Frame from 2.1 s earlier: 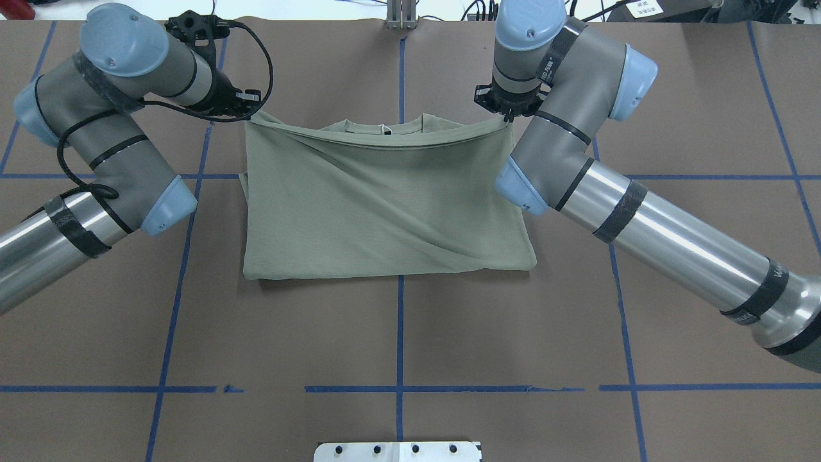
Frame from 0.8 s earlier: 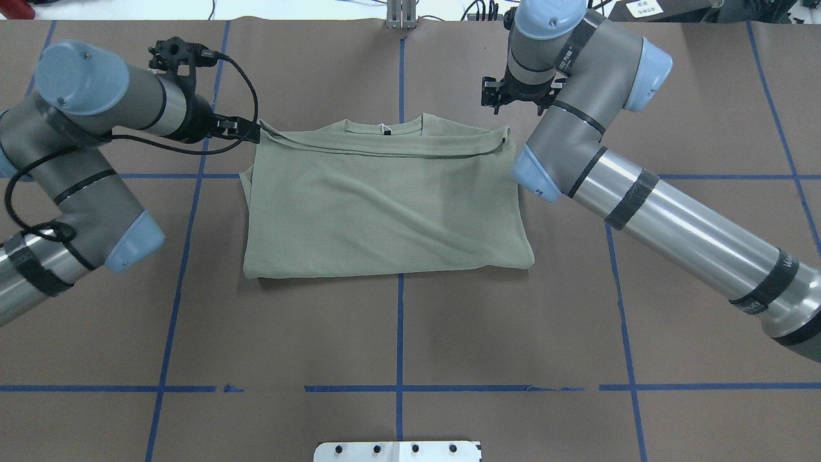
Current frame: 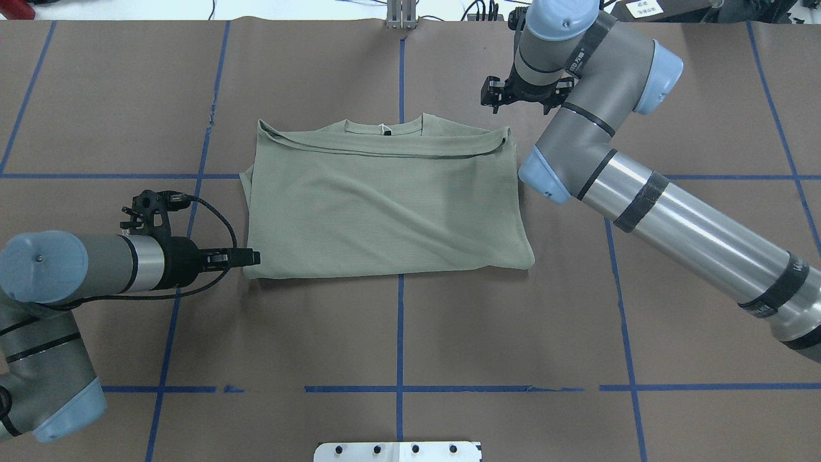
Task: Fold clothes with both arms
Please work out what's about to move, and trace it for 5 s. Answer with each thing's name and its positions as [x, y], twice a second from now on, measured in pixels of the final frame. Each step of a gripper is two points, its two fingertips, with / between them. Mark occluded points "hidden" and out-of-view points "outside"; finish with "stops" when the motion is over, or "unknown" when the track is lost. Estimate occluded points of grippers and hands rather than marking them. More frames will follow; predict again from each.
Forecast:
olive green shirt: [386, 200] [386, 200] [386, 200] [376, 190] [366, 180] [338, 155] [316, 140] stops
robot's left gripper: [226, 261]/[260, 258] [248, 272]/[276, 269] [261, 271]/[275, 270] [258, 264]/[261, 264] [223, 184]/[225, 184] [216, 108]/[219, 108] [210, 57]/[214, 58] [183, 50]/[219, 62] [172, 59]/[211, 71] stops
robot's right gripper: [495, 110]/[541, 111] [496, 111]/[542, 112] [495, 111]/[541, 112] [496, 113]/[542, 113] [497, 116]/[543, 116] [498, 117]/[544, 118] [494, 115]/[540, 116] [432, 114]/[477, 123] [394, 135]/[435, 144] [397, 148]/[429, 154] [403, 155]/[423, 158]

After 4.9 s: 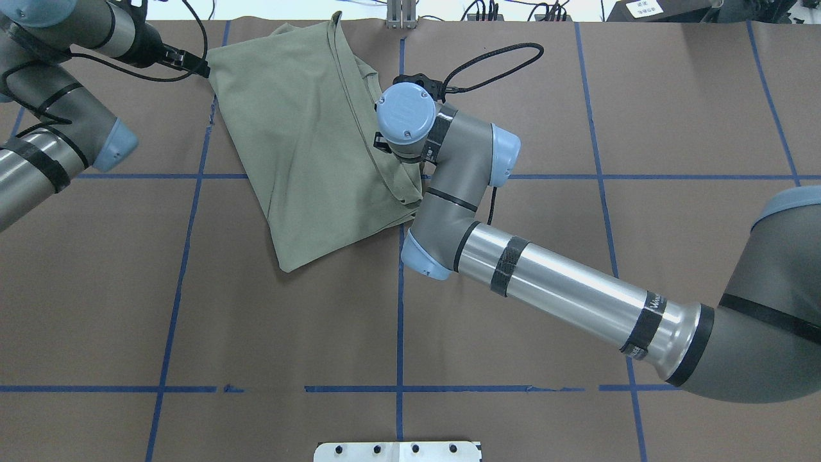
olive green shirt: [316, 140] [316, 140] [316, 140] [316, 140] [349, 171] [399, 218] [405, 226] stops
robot's right gripper: [403, 154]/[423, 157] [403, 157]/[422, 160] [408, 159]/[415, 160] [409, 160]/[411, 160] [438, 204]/[439, 205] [484, 268]/[485, 268] [478, 289]/[496, 290] [443, 302]/[495, 296] [453, 335]/[497, 316] [463, 340]/[491, 324] [463, 346]/[485, 333]

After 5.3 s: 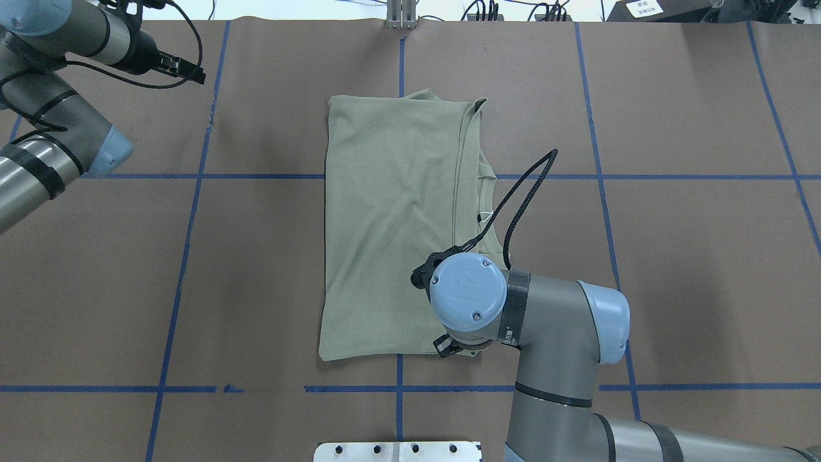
olive green shirt: [405, 227] [405, 227] [409, 232] [413, 238] [417, 243] stops
robot's right gripper: [470, 341]/[478, 336] [484, 331]/[485, 330] [514, 364]/[516, 363] [501, 379]/[518, 378] [473, 334]/[522, 323] [474, 332]/[523, 316] [484, 338]/[532, 321] [512, 328]/[559, 312] [556, 322]/[604, 306] [505, 282]/[554, 269] [484, 268]/[530, 256]

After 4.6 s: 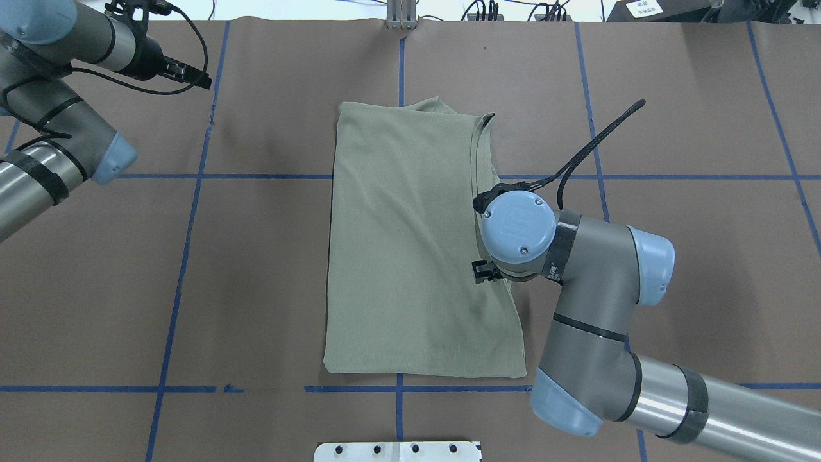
robot's left gripper: [173, 72]/[210, 85] [172, 73]/[210, 86] [175, 74]/[212, 87] [178, 74]/[215, 86] [181, 75]/[218, 87] [189, 82]/[226, 95] [190, 82]/[227, 95] [192, 82]/[228, 95] [193, 82]/[230, 96] [208, 87]/[245, 98] [256, 145]/[293, 140]
robot's right gripper: [496, 277]/[544, 264] [486, 267]/[532, 254] [532, 253]/[578, 239] [550, 220]/[599, 205] [489, 184]/[536, 174] [484, 183]/[530, 174] [485, 186]/[530, 176] [482, 189]/[526, 180] [515, 193]/[558, 179] [551, 172]/[593, 155] [531, 177]/[577, 178]

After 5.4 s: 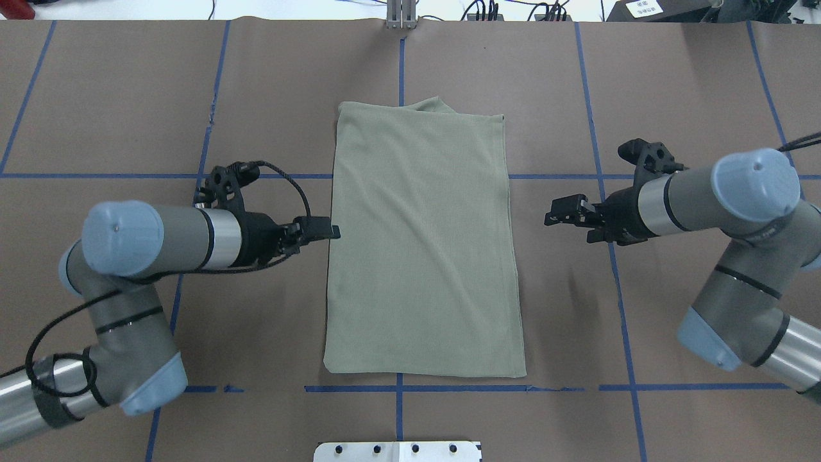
robot's left gripper: [300, 247]/[337, 234] [311, 337]/[353, 320] [319, 369]/[360, 351] [323, 362]/[359, 344] [322, 361]/[356, 345] [327, 360]/[354, 347] [330, 360]/[353, 349] [341, 355]/[345, 354] [346, 355]/[348, 354] stops
robot's right gripper: [544, 221]/[583, 237] [526, 265]/[561, 286] [521, 269]/[558, 292] [521, 269]/[558, 292] [521, 269]/[558, 292] [521, 269]/[558, 292] [521, 269]/[558, 293] [520, 273]/[557, 296] [509, 290]/[544, 322] [478, 316]/[514, 352] [466, 334]/[502, 370]

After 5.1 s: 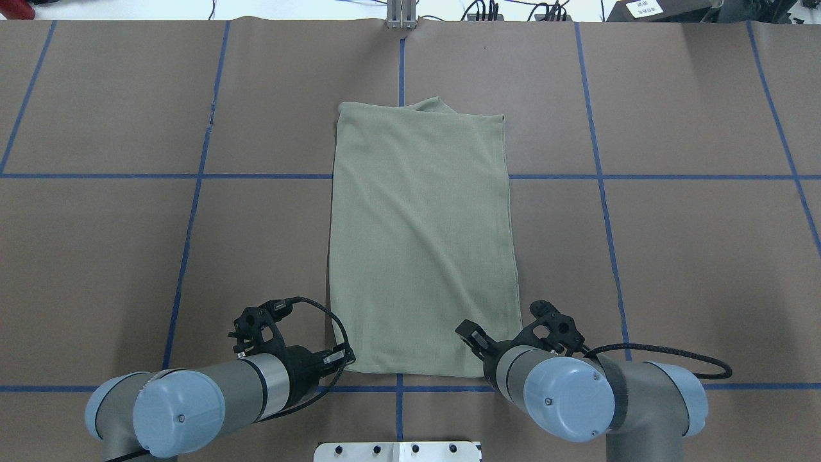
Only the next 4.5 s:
olive green shirt: [423, 243] [423, 243] [423, 243] [423, 243] [422, 249] [416, 268] [411, 270] [410, 253] [409, 246] [408, 241]
robot's left gripper: [350, 354]/[352, 354] [351, 354]/[352, 353] [351, 354]/[352, 354] [351, 354]/[352, 354] [357, 361]/[358, 360] [342, 383]/[344, 382] [324, 296]/[326, 295] [320, 225]/[322, 225] [323, 198]/[325, 198] [325, 181]/[326, 181]
robot's right gripper: [466, 337]/[501, 373] [467, 338]/[500, 371] [457, 338]/[488, 369] [458, 344]/[469, 356] [461, 343]/[463, 346] [473, 350]/[476, 353] [459, 300]/[463, 302] [438, 238]/[442, 239] [437, 204]/[440, 206] [441, 190]/[444, 192]

